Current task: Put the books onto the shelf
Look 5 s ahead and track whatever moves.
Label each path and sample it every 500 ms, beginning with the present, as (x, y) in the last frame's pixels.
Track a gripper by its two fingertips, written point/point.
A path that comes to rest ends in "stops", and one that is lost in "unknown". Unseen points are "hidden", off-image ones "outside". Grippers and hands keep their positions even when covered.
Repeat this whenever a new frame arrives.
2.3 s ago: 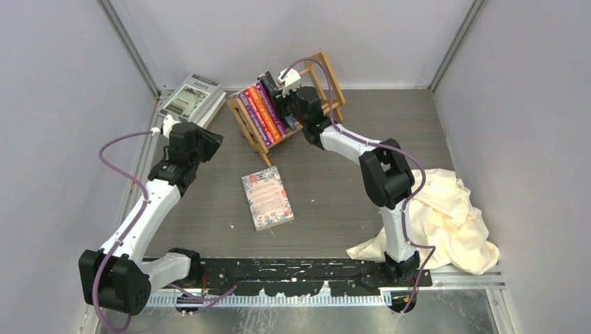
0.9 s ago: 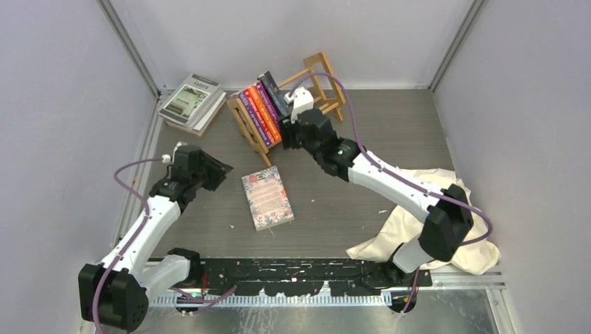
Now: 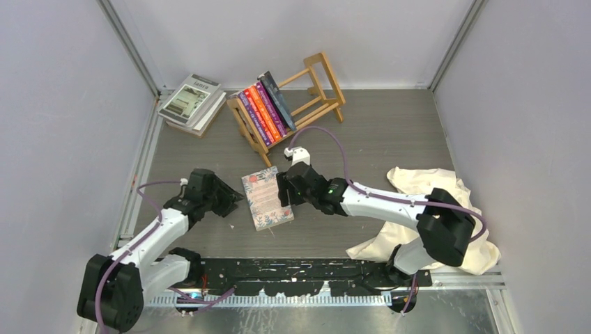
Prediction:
floral cover book: (268, 197) (268, 197) (268, 197) (267, 197) (267, 197) (267, 197) (266, 197) (266, 197) (264, 196) (262, 195) (254, 193)
robot's left gripper: (237, 205)/(243, 197) (243, 204)/(248, 196) (245, 203)/(251, 195) (248, 201)/(253, 194) (248, 200)/(253, 193) (248, 203)/(256, 191) (248, 206)/(256, 193) (248, 204)/(255, 191) (250, 198)/(252, 193) (245, 196)/(247, 192) (237, 189)/(240, 185)
robot's right gripper: (280, 196)/(297, 190) (280, 194)/(296, 191) (273, 198)/(289, 197) (272, 198)/(285, 198) (279, 197)/(282, 197) (279, 197)/(282, 198) (279, 195)/(282, 196) (277, 194)/(280, 196) (277, 194)/(280, 196) (275, 193)/(281, 199) (276, 185)/(288, 186)

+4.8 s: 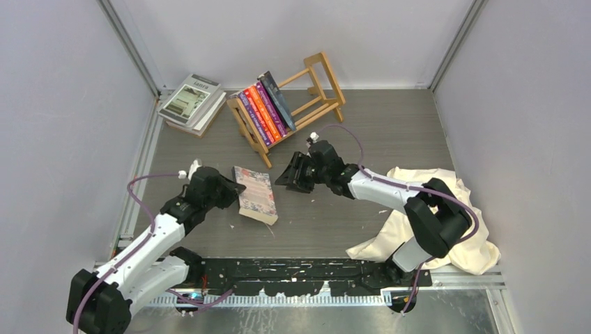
floral cover book: (256, 195) (249, 189) (248, 185) (249, 186) (249, 187) (250, 189) (250, 189) hidden hidden hidden (260, 185)
robot's left gripper: (240, 191)/(243, 187) (236, 183)/(240, 180) (237, 182)/(241, 179) (238, 183)/(243, 180) (239, 184)/(243, 181) (238, 185)/(242, 182) (238, 183)/(249, 173) (244, 184)/(256, 172) (248, 186)/(260, 175) (259, 184)/(262, 181) (254, 183)/(258, 179)
robot's right gripper: (276, 183)/(286, 188) (268, 196)/(281, 191) (255, 213)/(267, 201) (246, 217)/(258, 204) (238, 212)/(250, 198) (245, 203)/(250, 197) (252, 202)/(258, 197) (260, 204)/(265, 198) (263, 206)/(268, 200) (265, 209)/(270, 203) (264, 212)/(275, 199)

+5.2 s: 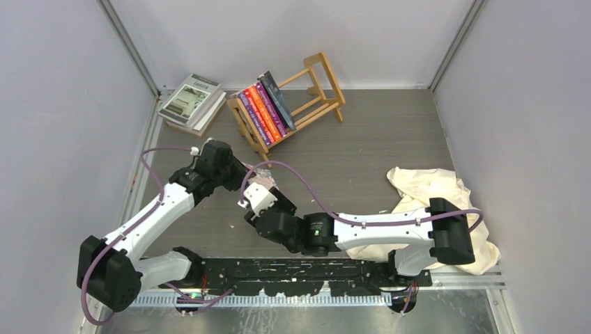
floral cover book: (260, 185) (256, 179) (255, 177) (257, 177) hidden hidden (264, 166) (277, 125) (285, 104) (291, 83) (291, 74)
robot's left gripper: (250, 179)/(254, 174) (251, 177)/(256, 173) (251, 178)/(256, 175) (251, 173)/(256, 170) (248, 171)/(253, 167) (236, 162)/(245, 155) (224, 145)/(233, 135) (218, 142)/(226, 132) stops
robot's right gripper: (261, 211)/(275, 197) (254, 209)/(269, 194) (251, 202)/(267, 188) (253, 199)/(265, 189) (256, 193)/(262, 188) (261, 194)/(267, 189) (270, 188)/(276, 183) (277, 140)/(285, 136) (284, 99)/(291, 96) (293, 70)/(300, 67) (290, 68)/(297, 65)

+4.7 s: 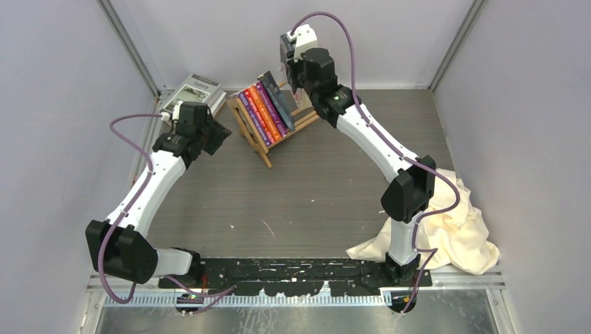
floral cover book: (295, 72) (287, 77) (288, 85) (288, 86) (289, 88) (289, 89) (289, 92) stops
robot's right gripper: (293, 67)/(301, 64) (286, 70)/(293, 68) (285, 82)/(291, 80) (286, 88)/(292, 86) (288, 94)/(294, 92) (289, 96)/(295, 93) (290, 102)/(296, 100) (290, 109)/(299, 106) (290, 99)/(296, 97) (290, 99)/(295, 97) (286, 103)/(291, 101)

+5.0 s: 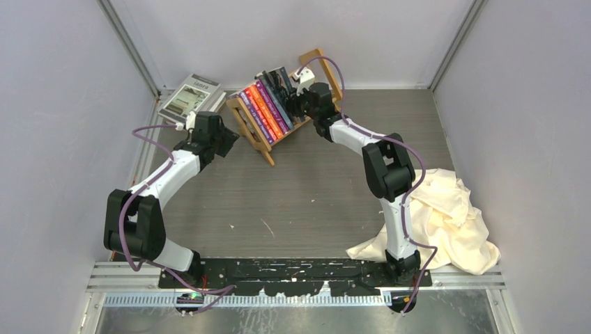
floral cover book: (291, 95) (288, 100) (284, 103) (284, 103) (284, 103) (283, 104) (282, 104) stops
robot's right gripper: (286, 104)/(291, 101) (284, 110)/(289, 107) (280, 113)/(286, 110) (277, 112)/(292, 103) (276, 108)/(289, 102) (299, 80)/(302, 80) (297, 86)/(299, 86) (290, 94)/(292, 94) (283, 98)/(285, 99) (280, 100)/(282, 101) (278, 101)/(279, 102)

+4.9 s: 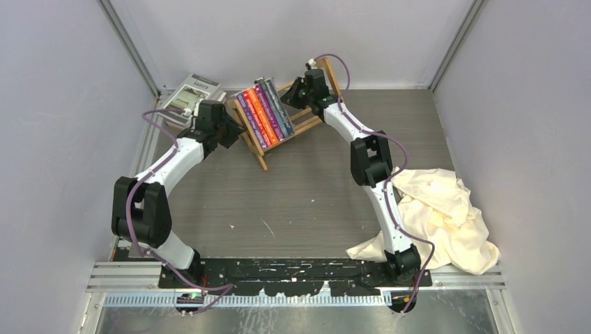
robot's left gripper: (239, 137)/(245, 129) (239, 137)/(246, 129) (237, 137)/(244, 130) (238, 139)/(245, 131) (238, 140)/(244, 132) (230, 135)/(237, 126) (212, 143)/(217, 131) (199, 140)/(199, 126) (188, 129)/(186, 115) (189, 127)/(187, 114) (190, 123)/(189, 117)
robot's right gripper: (278, 101)/(279, 102) (277, 102)/(278, 102) (271, 105)/(272, 106) (272, 107)/(273, 107) (273, 107)/(274, 108) (275, 107)/(279, 110) (276, 104)/(286, 107) (279, 104)/(291, 107) stops

